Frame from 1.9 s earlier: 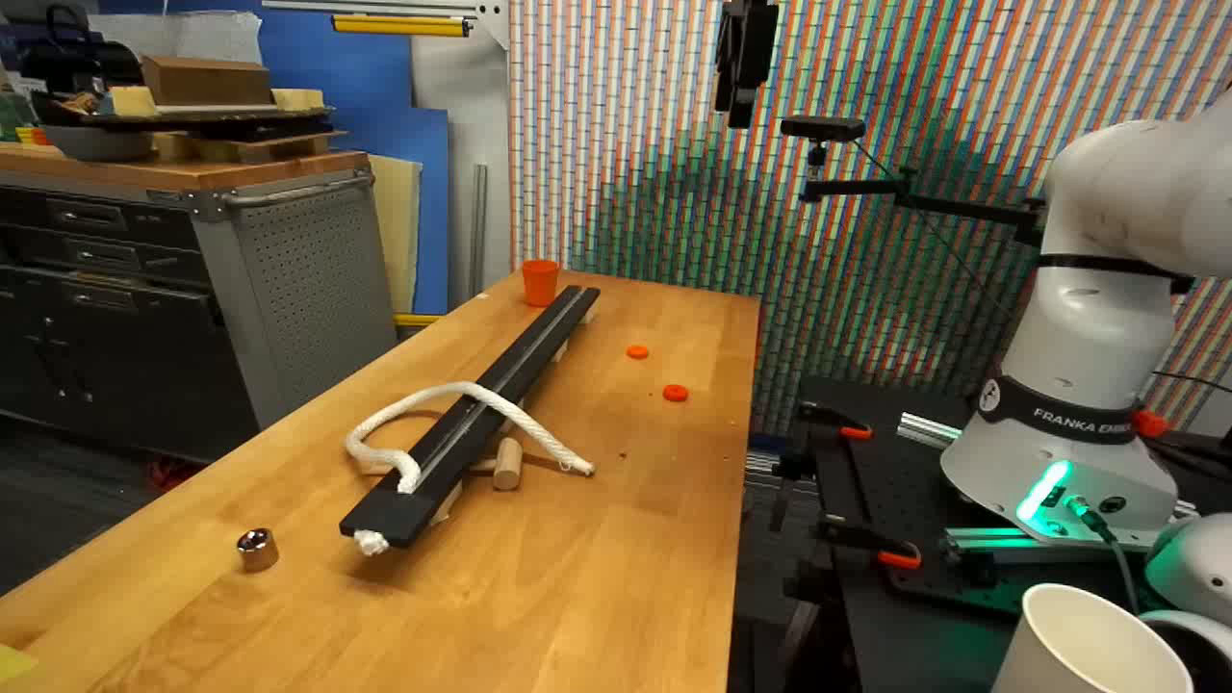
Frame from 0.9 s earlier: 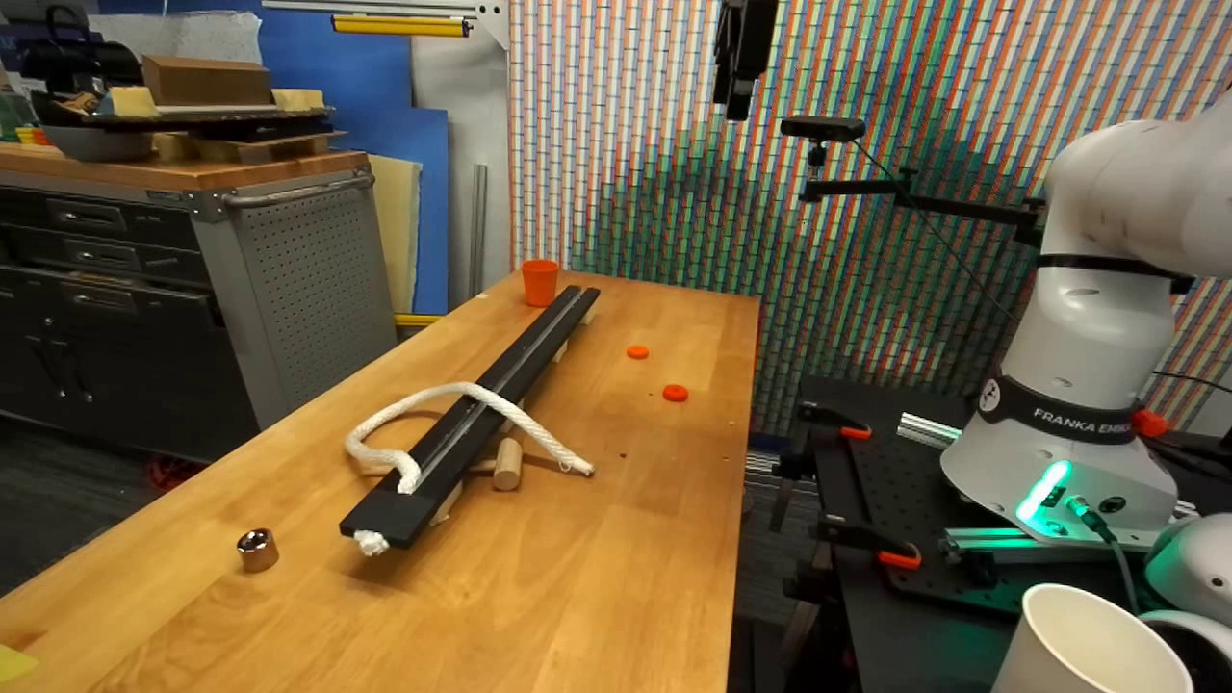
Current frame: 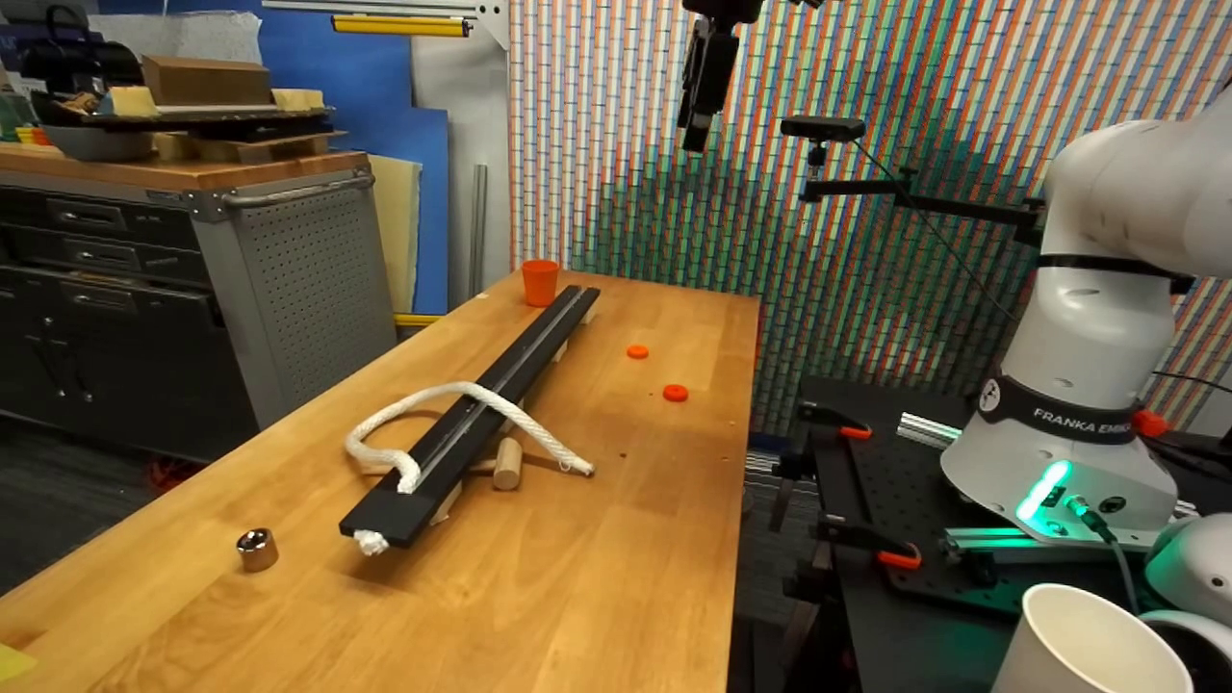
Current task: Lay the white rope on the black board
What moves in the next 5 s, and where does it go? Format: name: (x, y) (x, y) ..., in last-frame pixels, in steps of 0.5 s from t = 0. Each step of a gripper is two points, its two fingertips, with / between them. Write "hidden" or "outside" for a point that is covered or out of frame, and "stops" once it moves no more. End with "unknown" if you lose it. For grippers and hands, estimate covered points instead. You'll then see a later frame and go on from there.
white rope: (449, 420) (449, 420) (449, 420) (449, 420) (449, 420) (449, 420) (449, 420) (449, 420) (450, 418) (464, 403) (477, 389)
gripper: (685, 127)/(692, 149) (675, 176)/(666, 203) (641, 242)/(620, 273) (613, 289)/(589, 324) (606, 354)/(588, 399) (600, 395)/(588, 451) (572, 417)/(555, 474) (566, 434)/(545, 487) (550, 436)/(538, 461) (531, 401)/(527, 407) (569, 353)/(568, 358)

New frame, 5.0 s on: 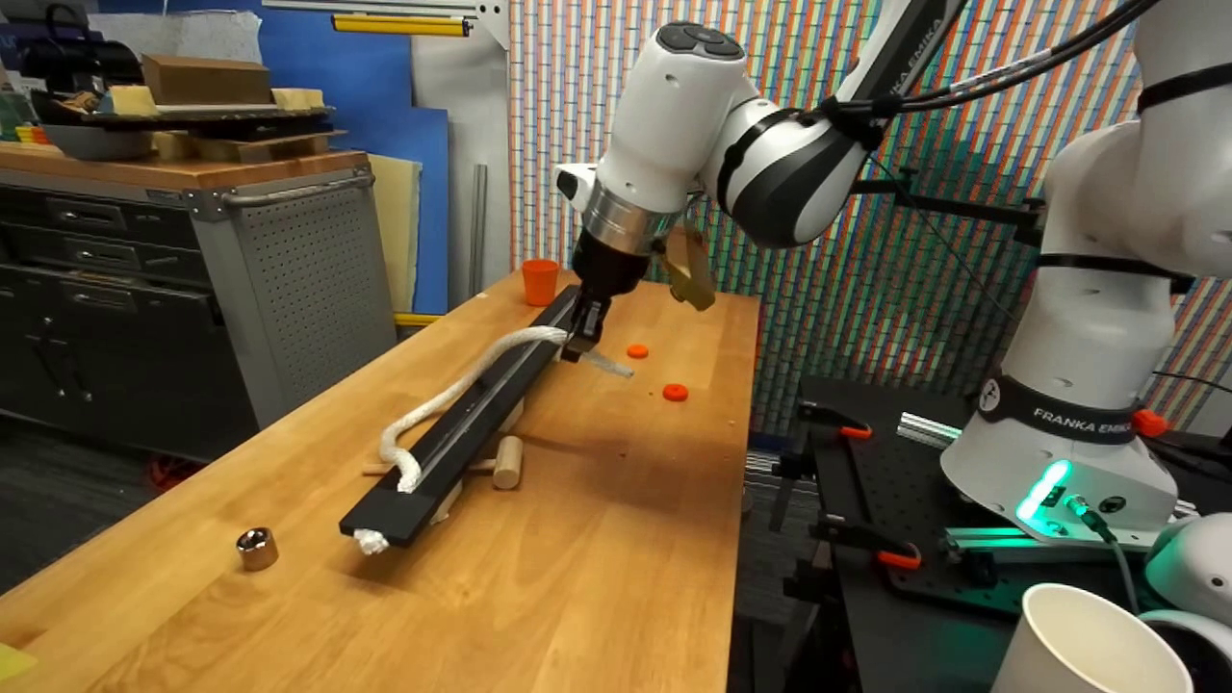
white rope: (477, 389) (476, 362) (477, 349) (482, 354) (487, 360) (487, 363) (487, 364) (482, 366) (481, 370) (477, 364) (477, 359)
gripper: (569, 353)/(568, 358) (570, 274)/(571, 279) (542, 209)/(543, 215) (551, 186)/(553, 192) (580, 266)/(583, 271) (578, 278)/(580, 284) (578, 278)/(580, 283) (562, 281)/(564, 287) (549, 288)/(553, 293) (547, 263)/(551, 267) (543, 232)/(546, 236)

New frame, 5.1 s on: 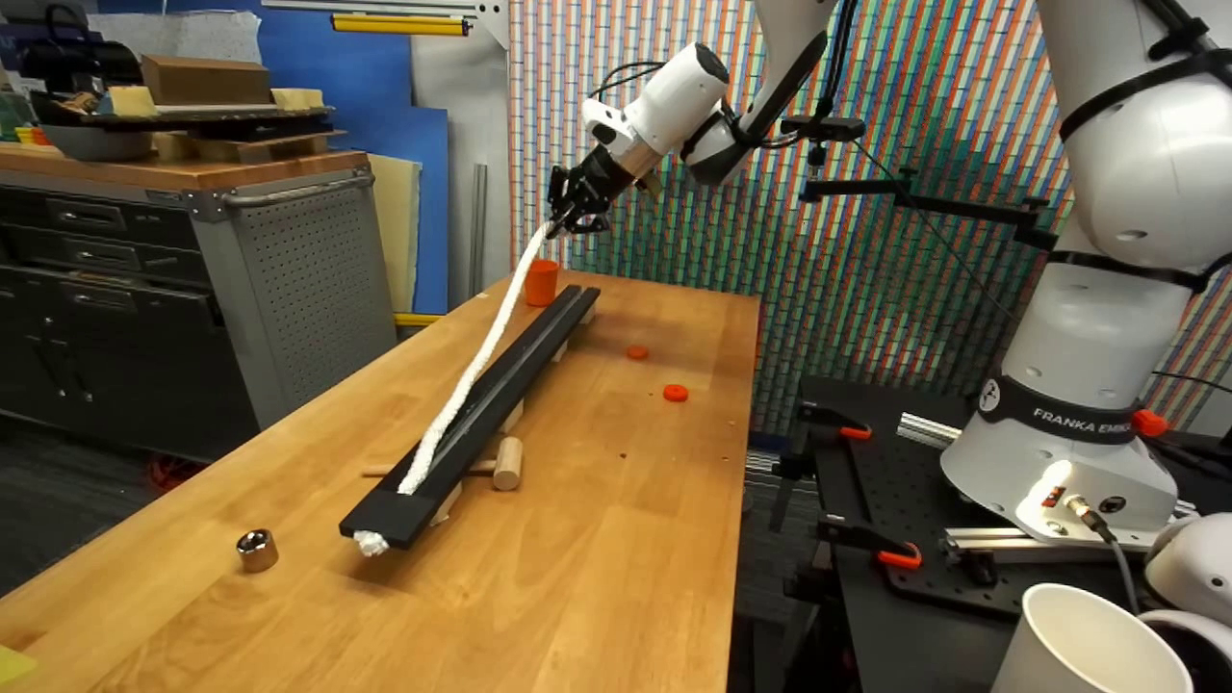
white rope: (477, 358) (479, 367) (476, 368) (459, 378) (460, 381) (468, 384) (477, 388) (483, 391) stops
gripper: (545, 234)/(548, 239) (568, 304)/(573, 307) (567, 323)/(572, 327) (546, 309)/(551, 312) (551, 307)/(555, 310) (566, 304)/(571, 306) (566, 294)/(571, 296) (562, 292)/(567, 294) (565, 299)/(570, 301) (561, 293)/(575, 299) (568, 289)/(578, 293)

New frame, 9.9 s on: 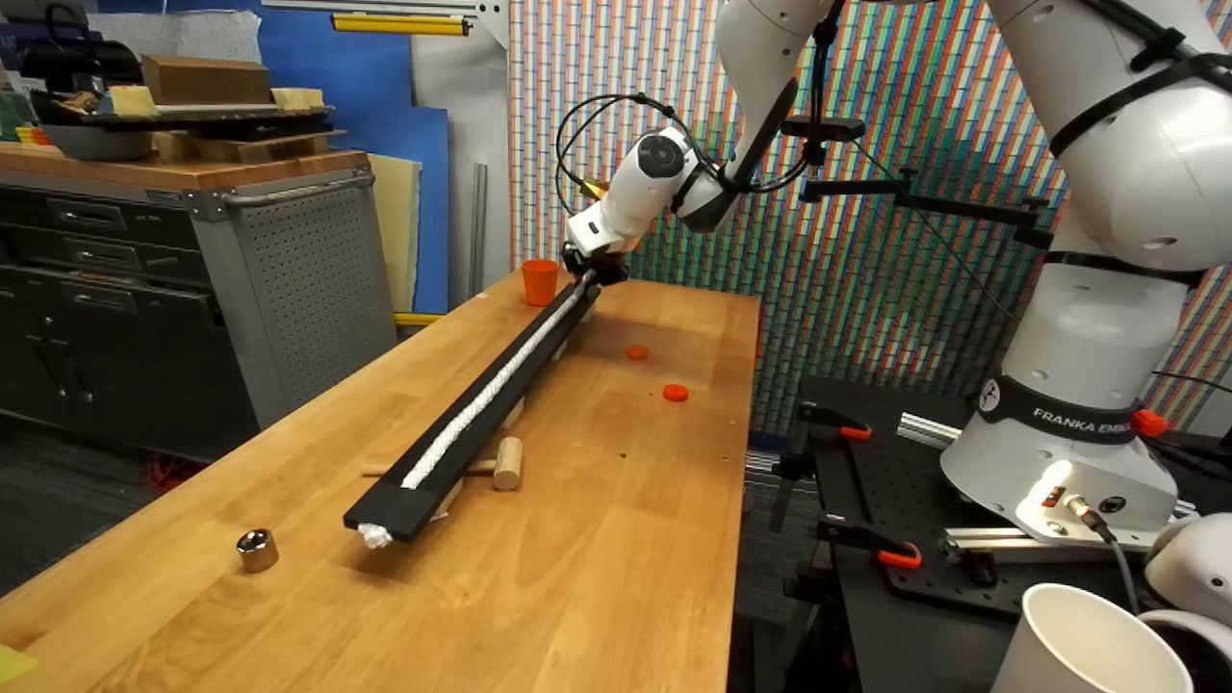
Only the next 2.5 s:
gripper: (576, 286)/(584, 288) (567, 274)/(598, 286) (553, 270)/(594, 287) (554, 310)/(599, 333) (611, 347)/(662, 367) (609, 333)/(661, 354)

